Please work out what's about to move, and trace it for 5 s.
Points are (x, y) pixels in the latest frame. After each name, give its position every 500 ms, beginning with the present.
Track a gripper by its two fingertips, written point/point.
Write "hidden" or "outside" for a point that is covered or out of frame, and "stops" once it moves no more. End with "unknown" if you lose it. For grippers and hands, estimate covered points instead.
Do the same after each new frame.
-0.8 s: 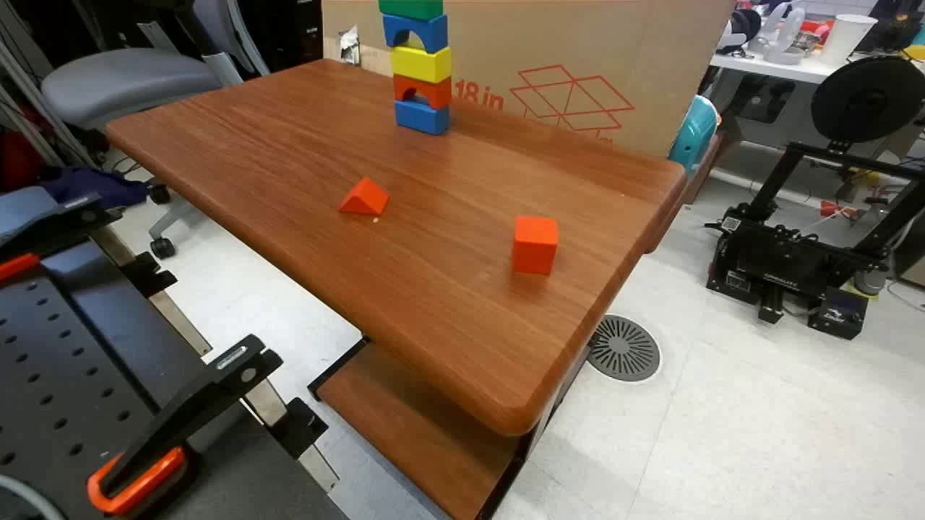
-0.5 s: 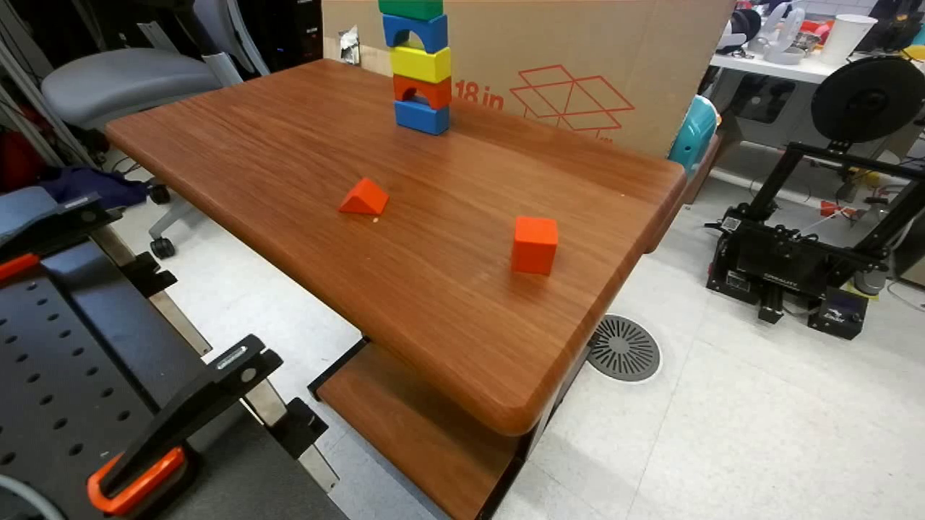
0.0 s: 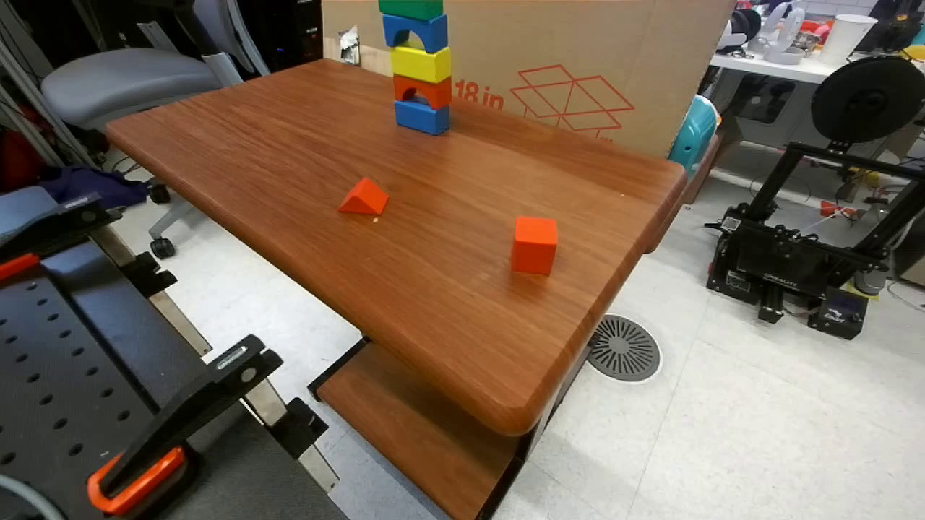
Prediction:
gripper: outside outside outside outside (454, 50)/(381, 14) (589, 180)/(483, 117) (618, 249)/(531, 175) (588, 241)/(536, 175) (562, 254)/(524, 190) (559, 269)/(529, 204) (555, 281)/(536, 231)

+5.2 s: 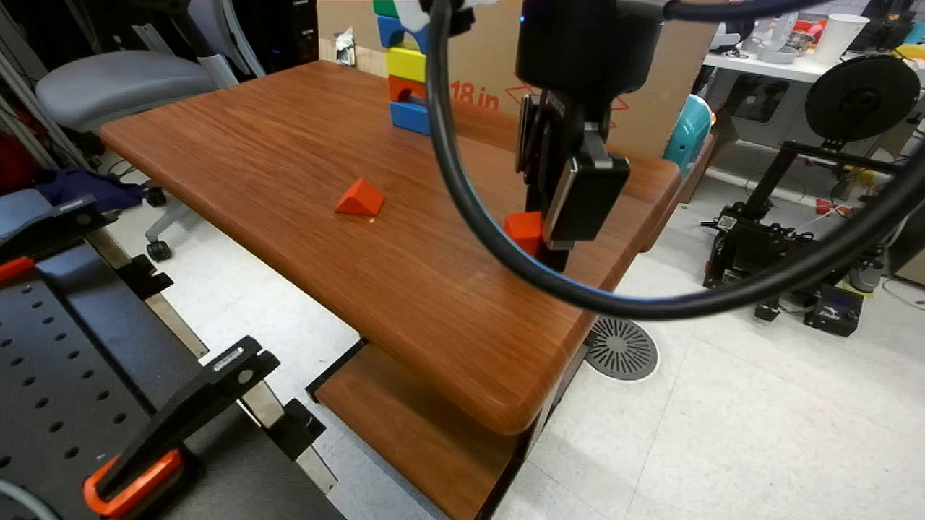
orange cube block: (528, 240) (534, 192) hidden hidden hidden hidden hidden hidden hidden hidden hidden
gripper: (550, 269)/(536, 235) (559, 229)/(547, 206) (571, 2)/outside outside outside outside outside outside outside outside outside

